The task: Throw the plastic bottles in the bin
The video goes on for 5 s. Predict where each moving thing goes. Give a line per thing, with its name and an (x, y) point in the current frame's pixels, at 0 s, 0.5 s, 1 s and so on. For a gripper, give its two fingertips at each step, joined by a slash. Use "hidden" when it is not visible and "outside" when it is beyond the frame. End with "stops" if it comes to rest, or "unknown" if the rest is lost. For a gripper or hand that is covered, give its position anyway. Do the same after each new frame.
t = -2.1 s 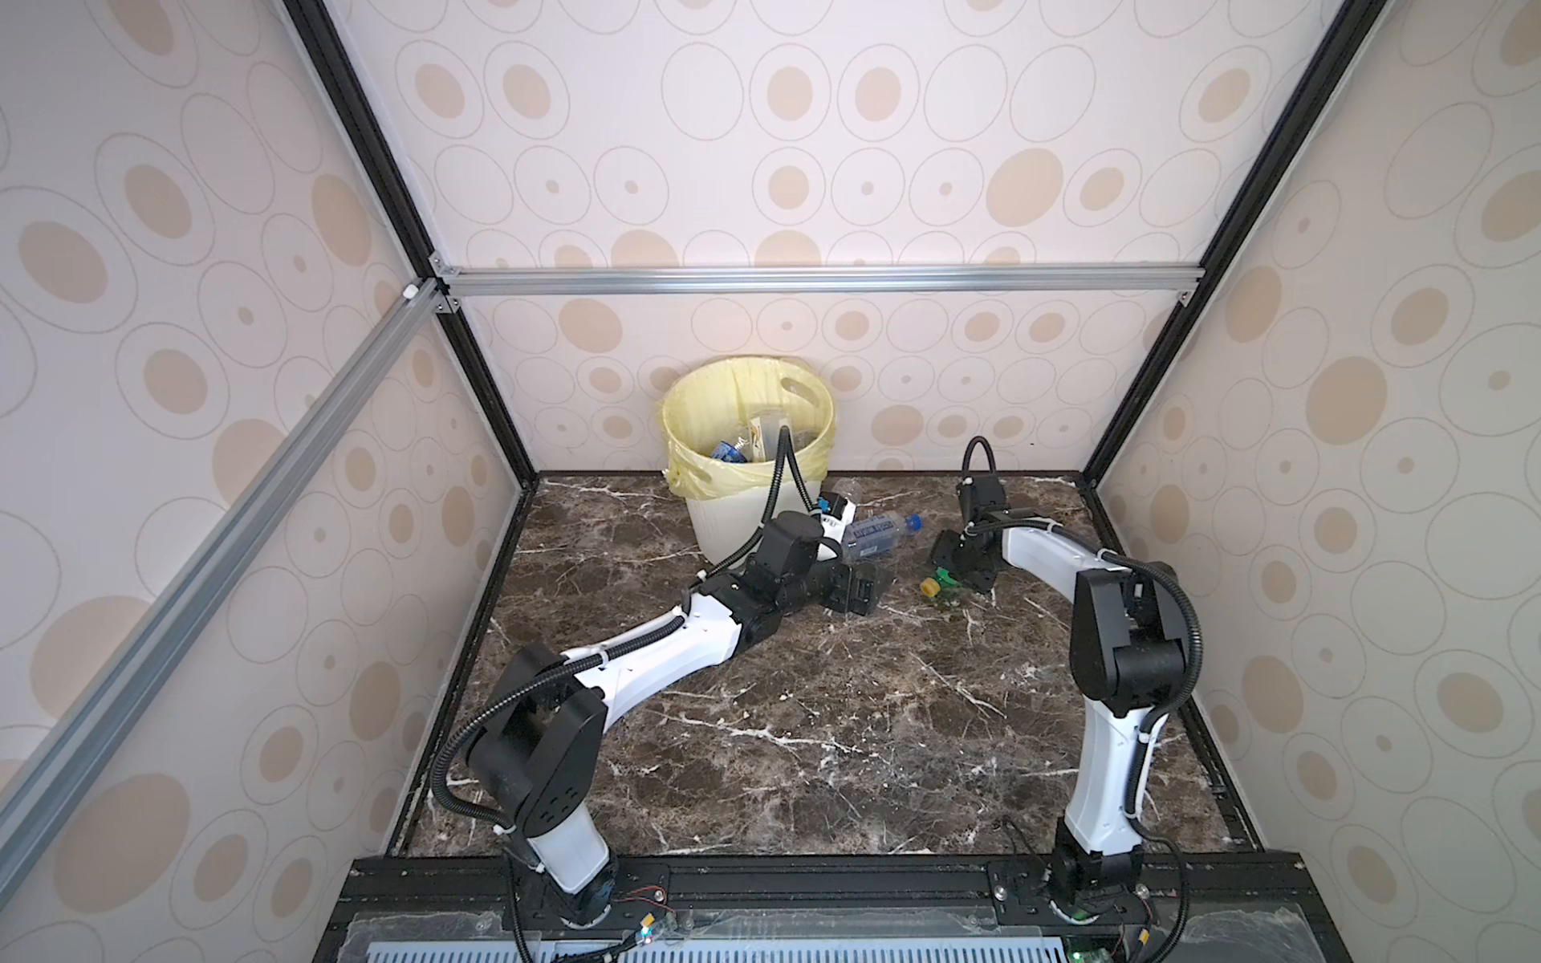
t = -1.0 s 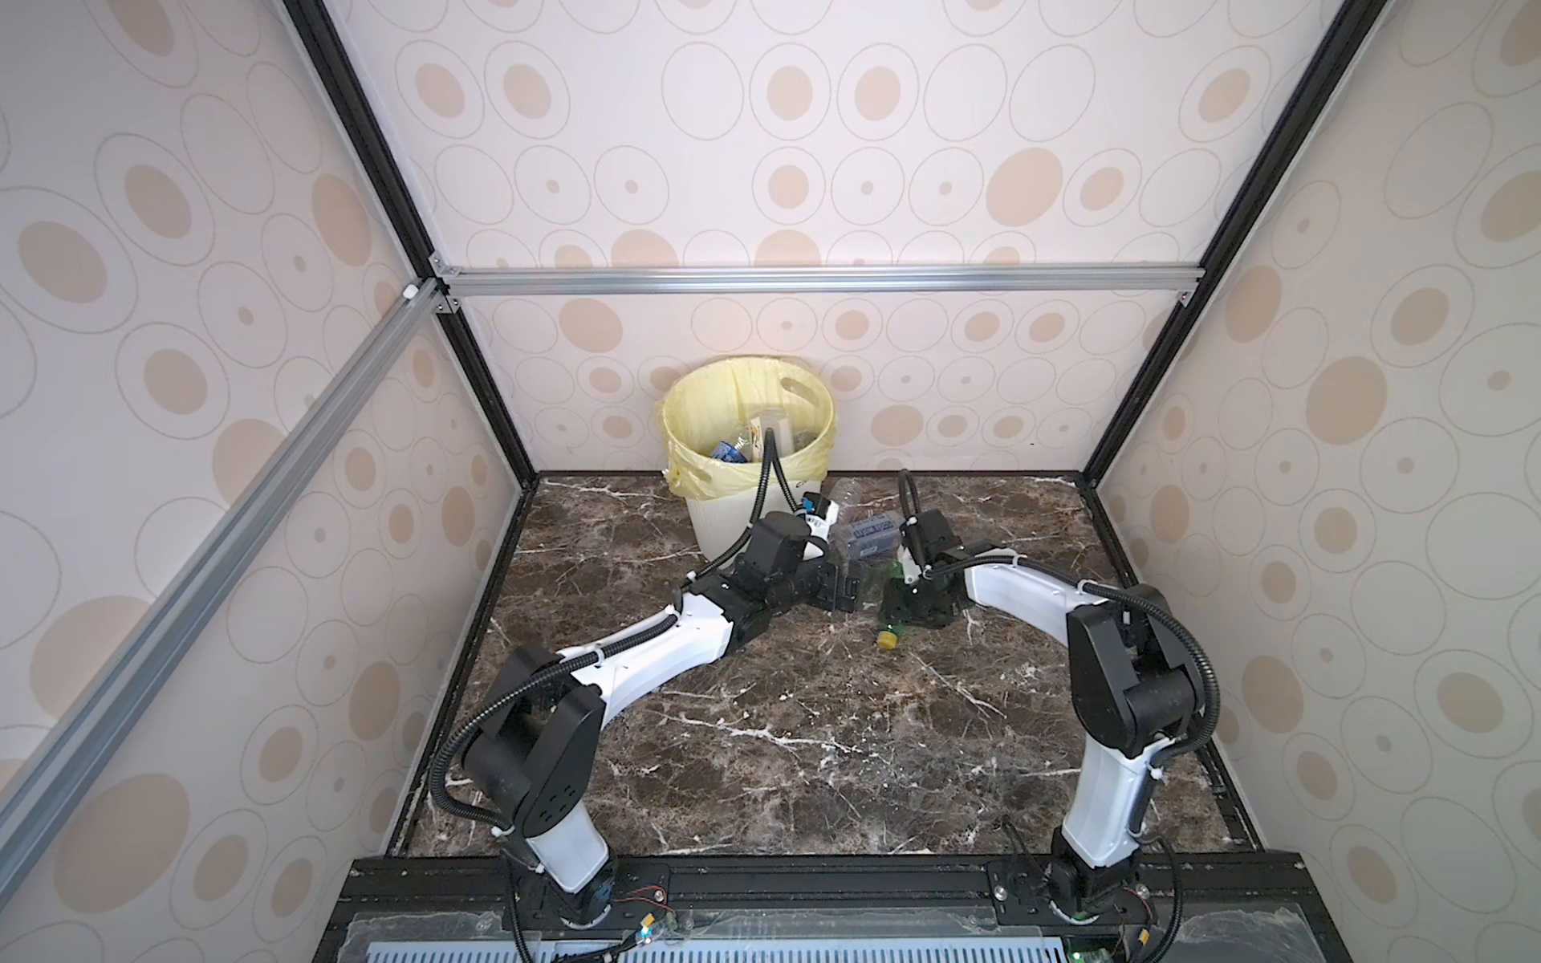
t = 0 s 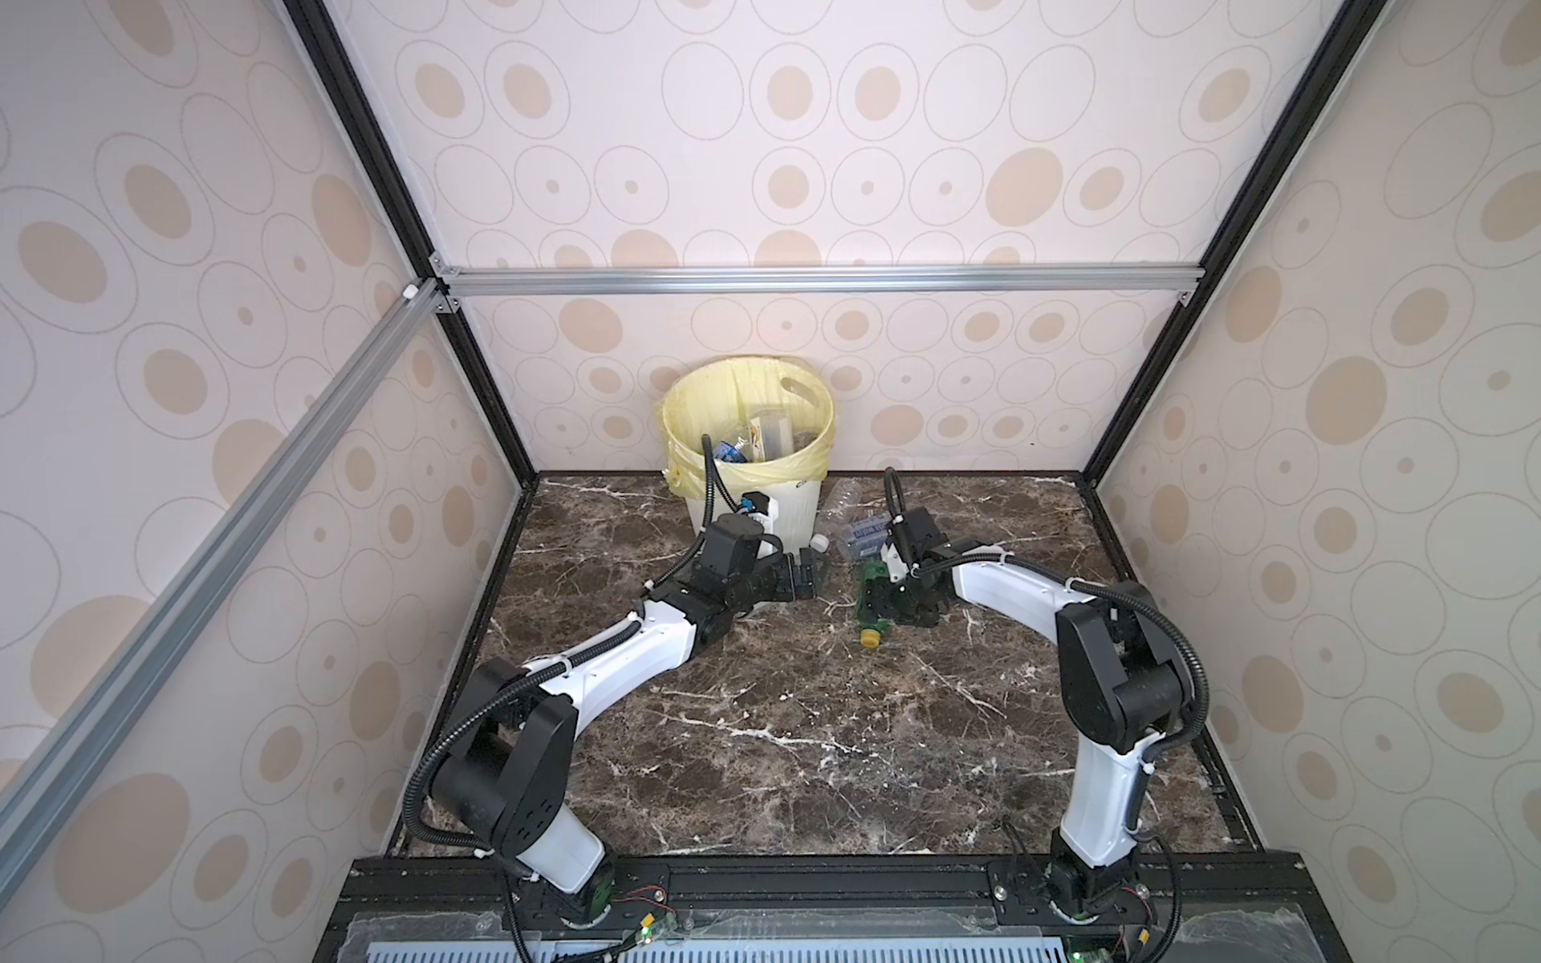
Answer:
green bottle with yellow cap: (874, 592) (872, 590) (867, 578) (836, 556) (832, 550) (826, 542) (819, 541) (814, 542) (770, 503) (704, 388) (699, 390)
left gripper: (816, 559)/(814, 595) (814, 561)/(811, 597) (809, 554)/(807, 595) (809, 518)/(807, 556) (819, 506)/(815, 542) (828, 508)/(819, 534) (829, 512)/(821, 531) (828, 515)/(821, 530) (784, 479)/(773, 505) (723, 369)/(720, 408) (716, 334)/(715, 381)
right gripper: (864, 597)/(876, 616) (860, 597)/(869, 616) (855, 590)/(862, 609) (831, 575)/(848, 595) (821, 573)/(842, 593) (815, 568)/(839, 589) (808, 570)/(832, 590) (802, 573)/(830, 596) (813, 561)/(844, 591) (814, 512)/(842, 549) (811, 501)/(836, 539)

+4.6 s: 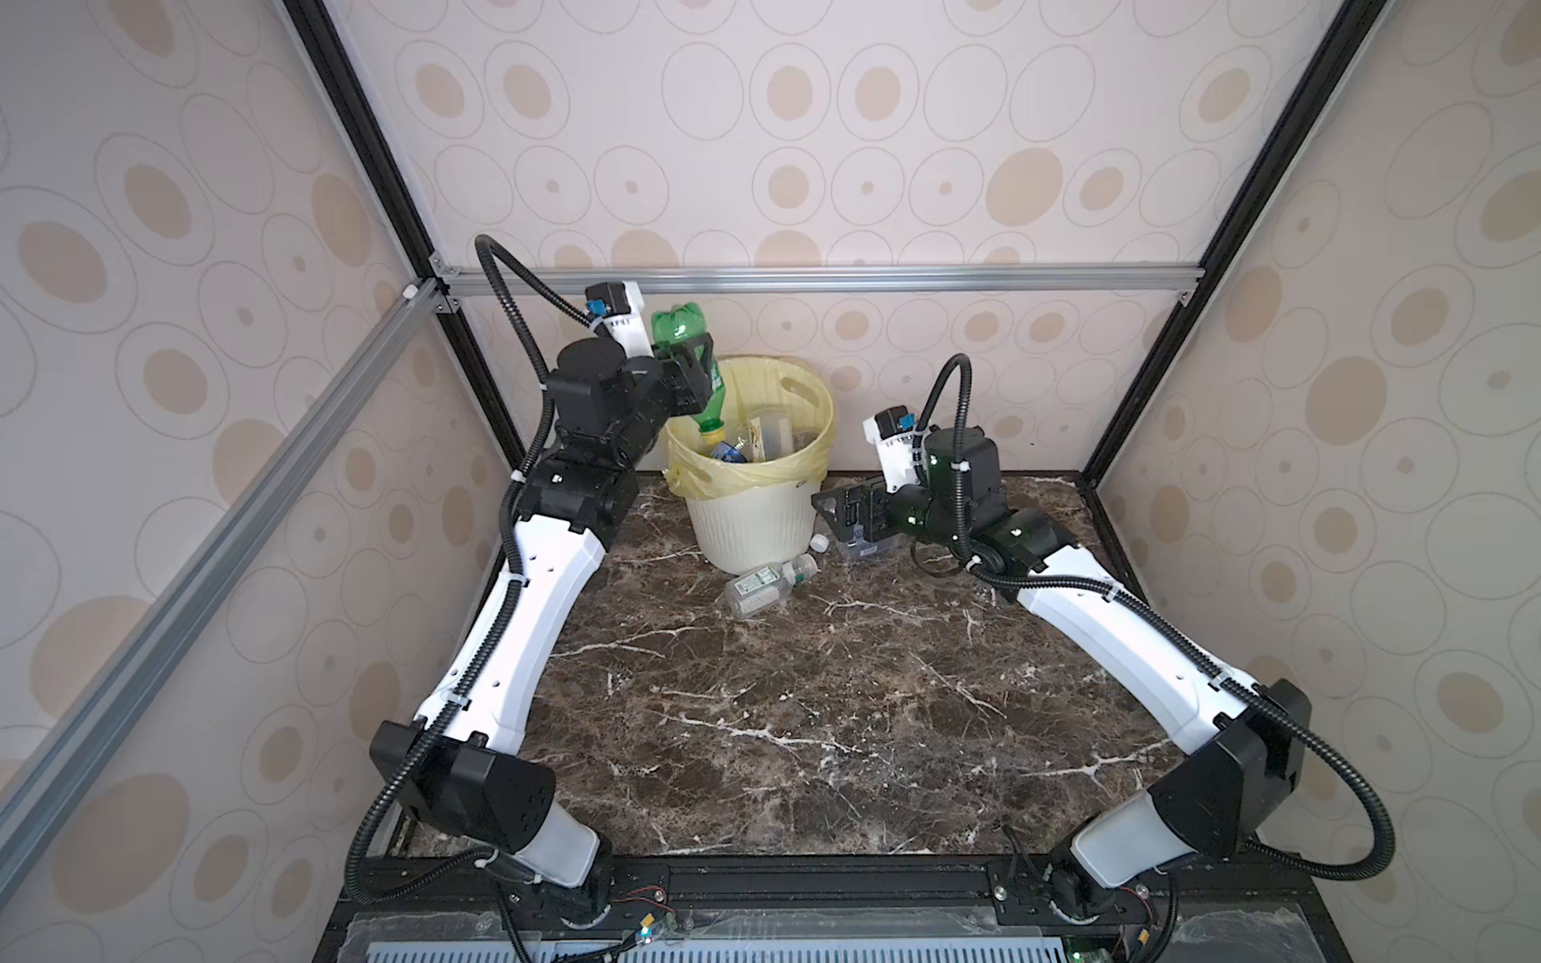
green bottle with yellow cap: (691, 361) (701, 397) (711, 433) (715, 448) stops
clear bottle with white-green label: (770, 585) (770, 585) (770, 585) (770, 585) (770, 585) (770, 585) (770, 585) (787, 581) stops
left gripper: (710, 344)/(710, 385) (717, 331)/(716, 380) (724, 318)/(722, 375) (746, 392)/(736, 445) (749, 496)/(741, 537) (745, 577)/(739, 609) (753, 581)/(750, 612) (800, 593)/(796, 628) (836, 604)/(827, 641) (806, 593)/(805, 630) (746, 578)/(758, 613)
right gripper: (814, 501)/(840, 539) (810, 501)/(835, 539) (806, 501)/(830, 539) (811, 503)/(829, 539) (828, 525)/(834, 562) (833, 552)/(835, 589) (849, 565)/(849, 601) (865, 559)/(867, 593) (889, 557)/(892, 592) (861, 559)/(860, 593) (807, 563)/(802, 595)

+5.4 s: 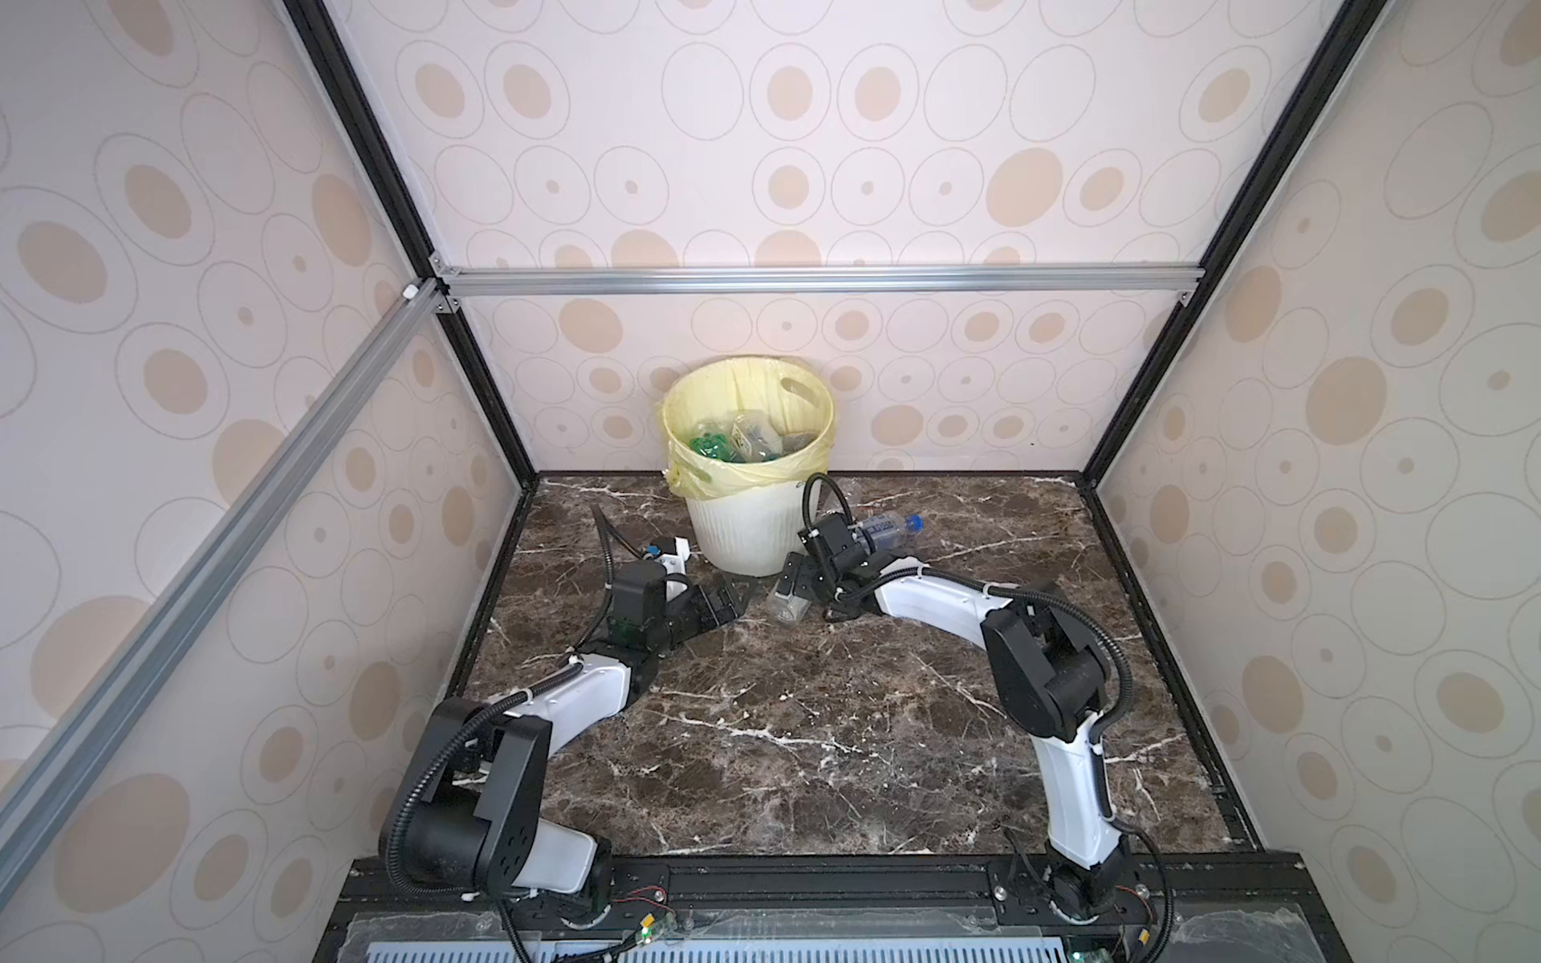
left gripper: (727, 578)/(744, 612) (725, 578)/(742, 612) (724, 578)/(742, 612) (724, 579)/(743, 612) (736, 582)/(746, 615) (770, 587)/(751, 619) (793, 563)/(772, 595) (803, 563)/(779, 597) stops
right gripper: (787, 563)/(785, 595) (809, 583)/(814, 616) (808, 587)/(811, 621) (804, 601)/(809, 634) (811, 612)/(820, 642) (811, 624)/(826, 650) (799, 617)/(821, 643) (797, 612)/(821, 636) stops

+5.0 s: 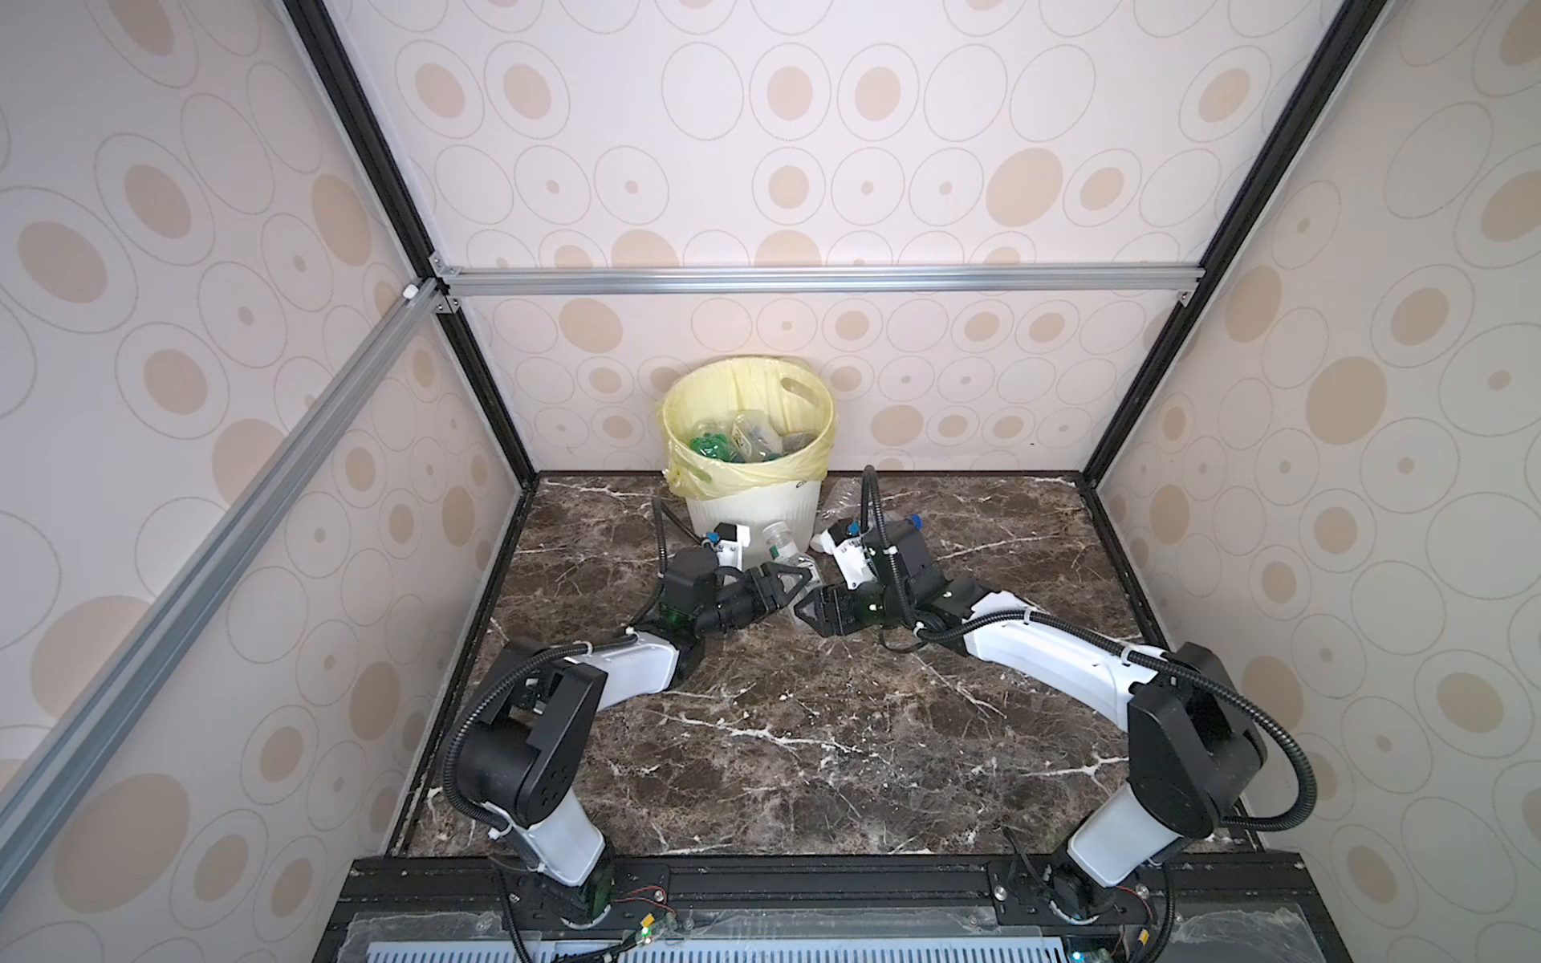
clear bottle with white-green label: (795, 573) (770, 580) (727, 571) (711, 486) (729, 414) (756, 388) (776, 414) (763, 399) stops
left gripper: (809, 571)/(790, 595) (785, 573)/(766, 599) (742, 563)/(725, 597) (724, 481)/(711, 521) (739, 403)/(723, 444) (763, 353)/(745, 392) (779, 337)/(758, 377) (784, 342)/(760, 389) (817, 408)/(793, 454) (844, 510)/(830, 552) (853, 563)/(844, 602)
right gripper: (792, 607)/(821, 636) (792, 607)/(821, 636) (787, 587)/(816, 619) (775, 549)/(804, 585) (779, 532)/(810, 570) (784, 530)/(811, 570) (785, 536)/(812, 576) (807, 531)/(831, 572) (861, 512)/(873, 551) (905, 502)/(909, 534) (908, 494)/(908, 522)

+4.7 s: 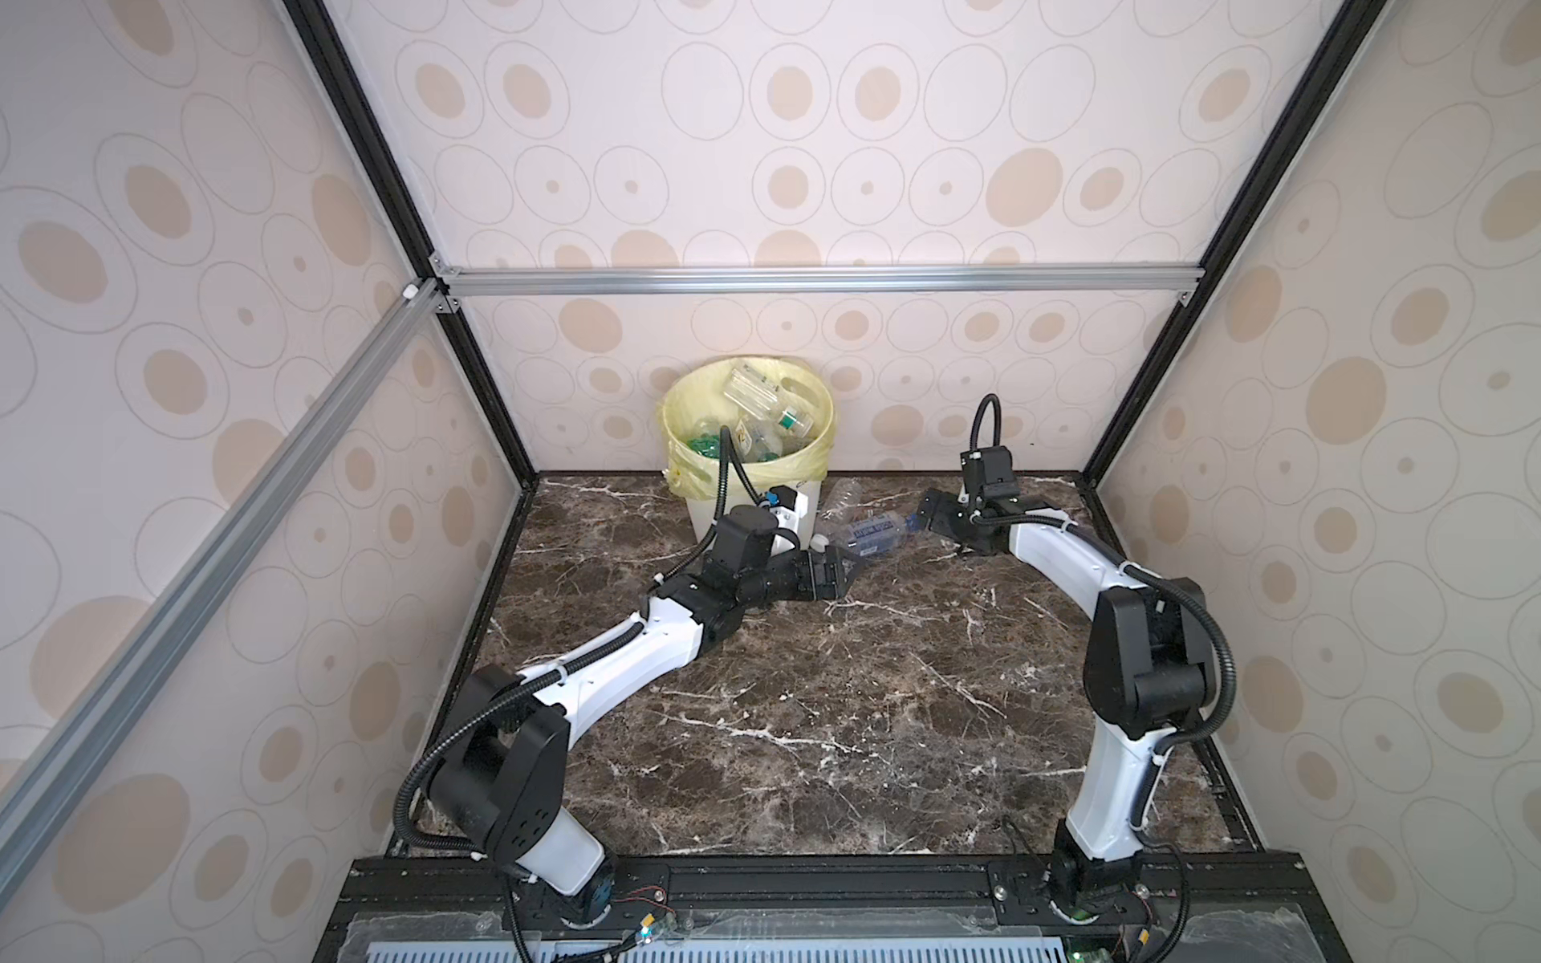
clear bottle with blue cap: (879, 534) (879, 534) (879, 534) (872, 548) (867, 568) (868, 566) (867, 577) (854, 597) (828, 603) (803, 609) (788, 607)
left gripper: (855, 554)/(845, 595) (852, 569)/(843, 607) (850, 585)/(840, 619) (841, 594)/(830, 629) (831, 604)/(824, 636) (826, 607)/(819, 639) (820, 604)/(812, 638) (809, 598)/(799, 632) (797, 595)/(781, 628) (785, 591)/(763, 625) (784, 586)/(759, 619)
right gripper: (922, 498)/(922, 527) (898, 491)/(899, 519) (874, 484)/(876, 510) (860, 503)/(860, 532) (848, 532)/(850, 563) (849, 554)/(851, 584) (856, 584)/(860, 612) (847, 611)/(857, 639) (822, 621)/(839, 648) (797, 631)/(821, 656) (781, 631)/(810, 655)

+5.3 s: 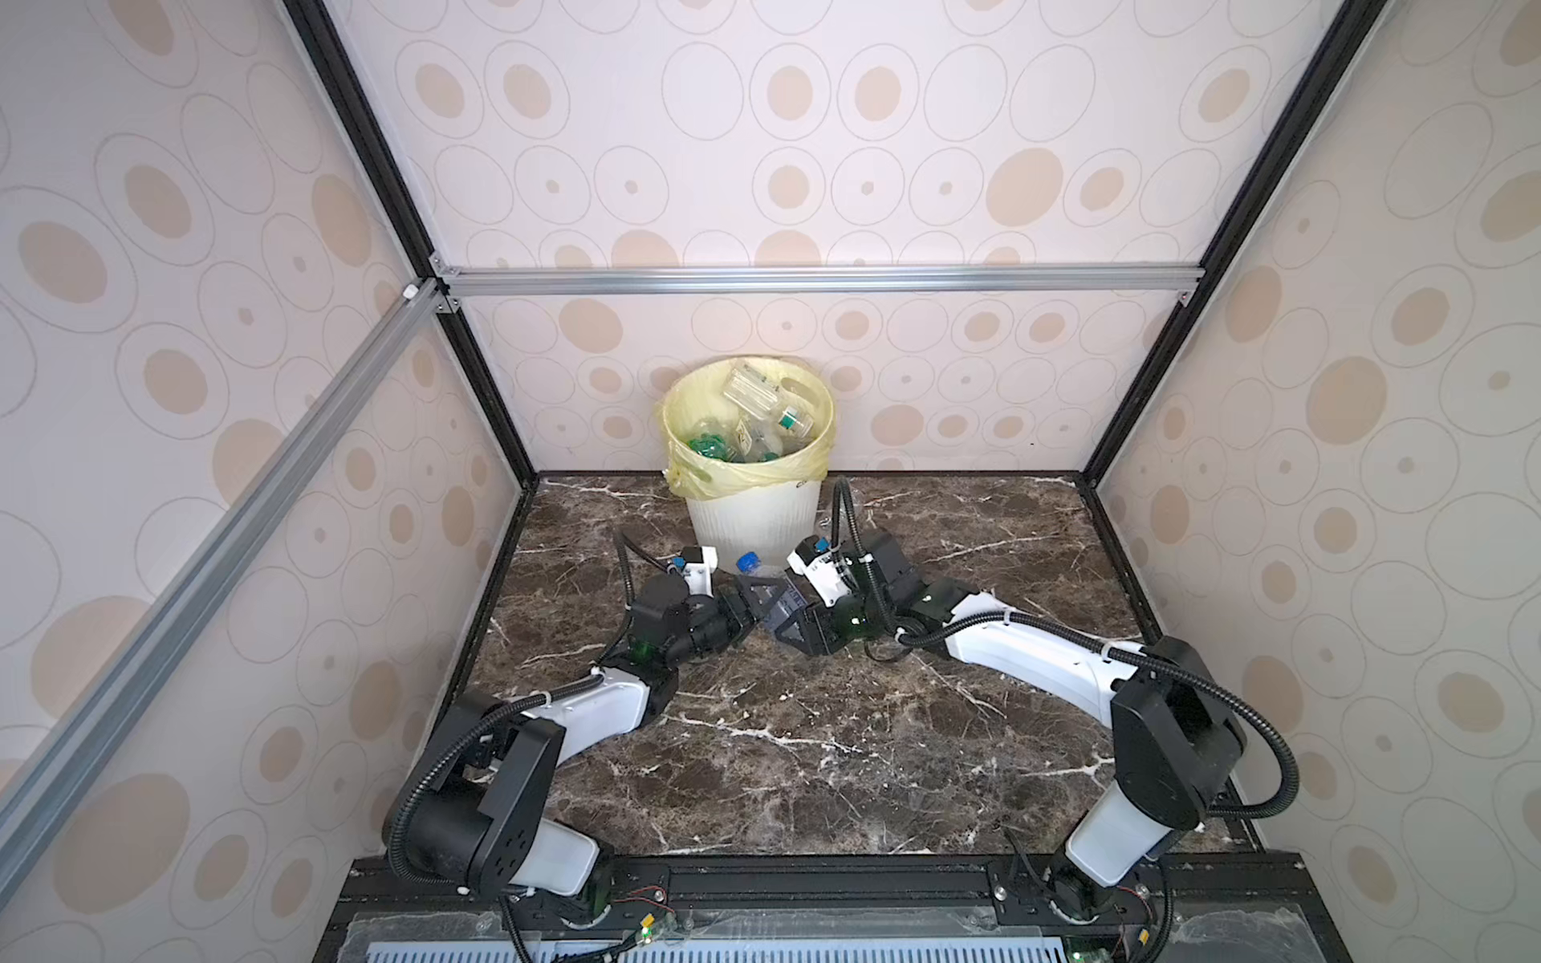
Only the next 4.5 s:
clear bottle with blue cap: (785, 604) (785, 602) (785, 603) (782, 604) (766, 588) (746, 503) (750, 422) (766, 415) (752, 420) (734, 426)
left gripper: (785, 583)/(761, 616) (785, 583)/(763, 612) (784, 584)/(765, 610) (780, 585)/(762, 610) (766, 567)/(746, 597) (756, 483)/(734, 521) (755, 396)/(733, 439) (759, 366)/(739, 406) (760, 336)/(739, 383) (749, 323)/(730, 373)
right gripper: (778, 628)/(807, 652) (775, 626)/(807, 650) (774, 625)/(807, 653) (773, 623)/(807, 654) (774, 614)/(808, 644) (781, 572)/(811, 607) (786, 508)/(812, 552) (792, 510)/(817, 555) (795, 519)/(819, 564) (795, 522)/(819, 566)

